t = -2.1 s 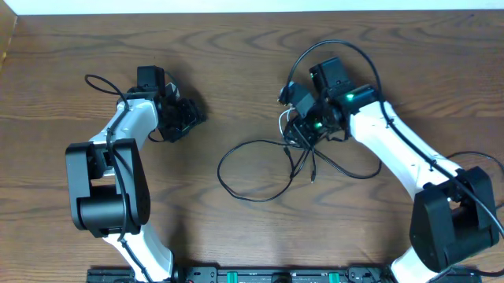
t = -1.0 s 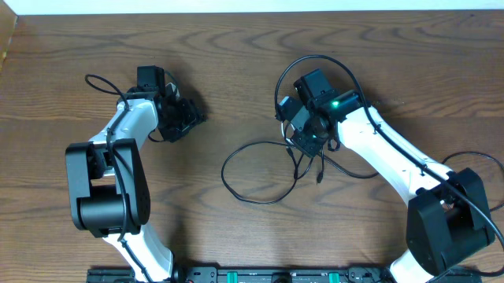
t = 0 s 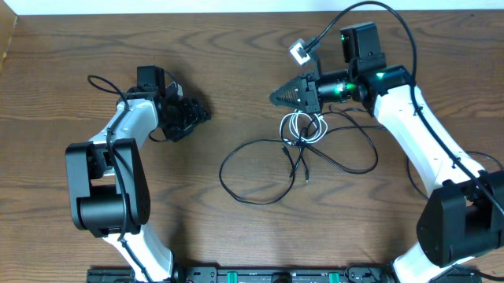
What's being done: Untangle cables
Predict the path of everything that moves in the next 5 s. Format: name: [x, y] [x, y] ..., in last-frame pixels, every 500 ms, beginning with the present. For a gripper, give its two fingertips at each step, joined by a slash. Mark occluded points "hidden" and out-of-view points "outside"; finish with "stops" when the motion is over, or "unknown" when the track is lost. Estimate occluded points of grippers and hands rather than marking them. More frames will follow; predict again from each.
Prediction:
white cable: [303, 128] [303, 128] [303, 128] [304, 127] [304, 128] [300, 119] [295, 108] [292, 100] [297, 103] [293, 114] [291, 119]
long black cable: [361, 167] [361, 167] [361, 167] [363, 168] [364, 169] [365, 166] [367, 162] [369, 159] [370, 158] [367, 161] [365, 164]
short black cable: [331, 142] [331, 142] [331, 142] [332, 142] [331, 143] [323, 135] [314, 125] [307, 116] [309, 114] [308, 119] [308, 122]
robot's left gripper: [192, 128]/[209, 116] [192, 128]/[210, 116] [192, 128]/[210, 116] [192, 128]/[210, 116] [192, 128]/[210, 116] [192, 128]/[210, 116] [192, 128]/[210, 116] [192, 128]/[210, 116] [213, 117]/[230, 114] [235, 123]/[253, 129] [234, 122]/[252, 129]
robot's right gripper: [273, 100]/[274, 99] [283, 125]/[293, 120] [294, 143]/[305, 139] [305, 138]/[317, 133] [307, 139]/[314, 136] [304, 134]/[304, 134] [298, 115]/[298, 115] [304, 87]/[304, 87] [304, 85]/[304, 85] [293, 94]/[294, 97] [290, 99]/[291, 101]

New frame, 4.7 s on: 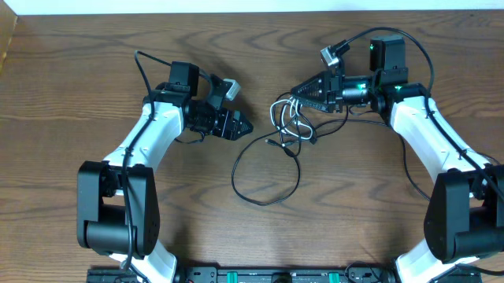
white cable: [290, 119] [292, 119] [294, 118] [296, 116] [296, 116] [296, 116] [296, 114] [299, 102] [316, 84] [332, 67] [346, 85]
long black cable: [365, 163] [365, 165] [366, 164] [368, 163] [369, 163] [369, 163] [369, 163] [370, 164] [380, 170] [389, 175] [396, 186]
short black cable: [308, 122] [308, 122] [308, 120] [308, 119] [308, 119] [308, 119] [308, 119] [309, 119] [320, 123] [331, 128] [316, 140]
robot's right gripper: [292, 92]/[294, 98] [292, 108]/[300, 114] [299, 112]/[311, 115] [318, 104]/[327, 106] [302, 104]/[309, 105] [304, 105]/[310, 105] [300, 110]/[300, 110] [299, 93]/[299, 93] [310, 61]/[310, 61] [340, 58]/[340, 58] [357, 48]/[357, 48]

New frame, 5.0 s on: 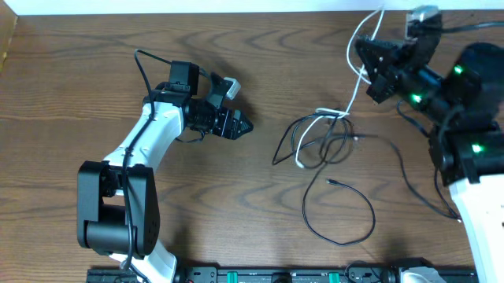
white cable: [346, 85] [324, 108] [320, 111] [315, 107] [313, 107] [313, 109] [313, 109] [313, 109] [314, 111] [308, 91] [309, 93]
long black cable: [396, 186] [394, 175] [393, 173] [393, 173] [393, 173] [393, 173] [393, 173] [393, 173] [393, 174] [392, 173] [390, 170]
short black cable: [316, 140] [305, 132] [304, 132] [304, 131] [304, 131] [304, 131] [304, 131] [304, 131] [303, 133] [295, 125] [300, 126]
robot's right gripper: [357, 48]/[357, 48] [341, 91]/[341, 91] [339, 120]/[342, 121] [330, 101]/[349, 104] [298, 71]/[312, 67] [297, 97]/[308, 90] [309, 110]/[320, 104] [316, 109]/[320, 107] [314, 110]/[314, 110] [313, 78]/[313, 78] [318, 75]/[318, 75]

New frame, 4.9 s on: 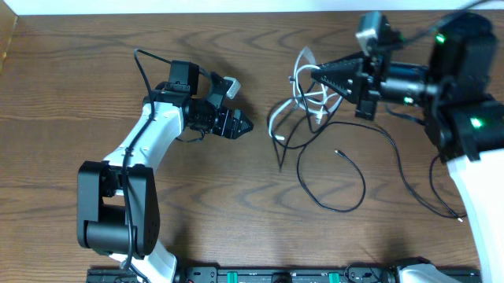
white cable: [307, 94] [317, 87] [320, 78] [329, 69] [329, 69] [321, 70] [322, 69] [321, 65] [320, 61] [324, 58] [332, 64]
short black cable: [298, 124] [309, 133] [315, 126] [322, 120] [324, 121] [320, 121] [320, 121] [306, 117] [291, 114] [285, 109] [284, 111]
robot's left gripper: [234, 120]/[253, 127] [234, 120]/[253, 127] [234, 120]/[253, 127] [235, 119]/[254, 126] [279, 105]/[295, 119] [312, 96]/[337, 111] [318, 96]/[326, 98] [274, 106]/[279, 106] [247, 101]/[262, 99] [230, 120]/[247, 118] [229, 121]/[246, 120]
robot's right gripper: [315, 74]/[315, 74] [334, 50]/[334, 50] [331, 26]/[331, 26] [353, 34]/[353, 34] [340, 35]/[340, 35] [332, 40]/[332, 40] [329, 40]/[329, 40] [339, 7]/[339, 7] [345, 2]/[345, 2] outside outside

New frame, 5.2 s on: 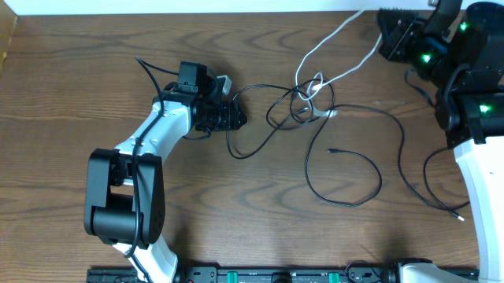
white cable: [332, 71] [325, 64] [329, 96] [364, 86] [346, 90] [350, 93] [387, 80] [386, 93] [384, 101] stops
robot's right gripper: [379, 19]/[379, 19] [349, 32]/[349, 32] [374, 79]/[374, 79] [454, 50]/[454, 50] [378, 77]/[379, 77] [409, 71]/[409, 71] [478, 45]/[478, 45] [489, 87]/[489, 87] [449, 83]/[478, 95] [380, 75]/[400, 78] [341, 71]/[360, 77]

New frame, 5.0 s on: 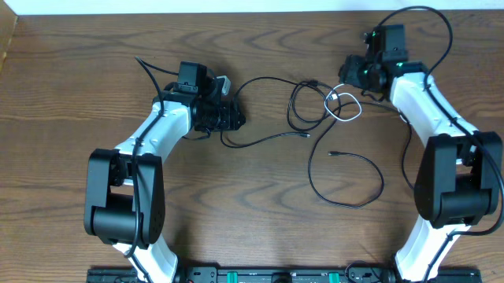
white cable: [381, 101] [381, 101] [381, 101] [380, 99] [380, 71] [410, 70] [450, 95] [462, 114] [465, 121] [467, 113] [468, 112]
short black cable: [280, 109] [280, 109] [280, 109] [280, 109] [289, 99] [293, 97] [289, 102] stops
robot's right gripper: [341, 71]/[360, 77] [347, 76]/[356, 83] [343, 75]/[353, 83] [347, 76]/[347, 76] [380, 18]/[380, 18] [470, 9]/[470, 9] outside [502, 58]/[502, 58] [469, 79]/[485, 86] [449, 100]/[481, 121] [385, 90]/[414, 100]

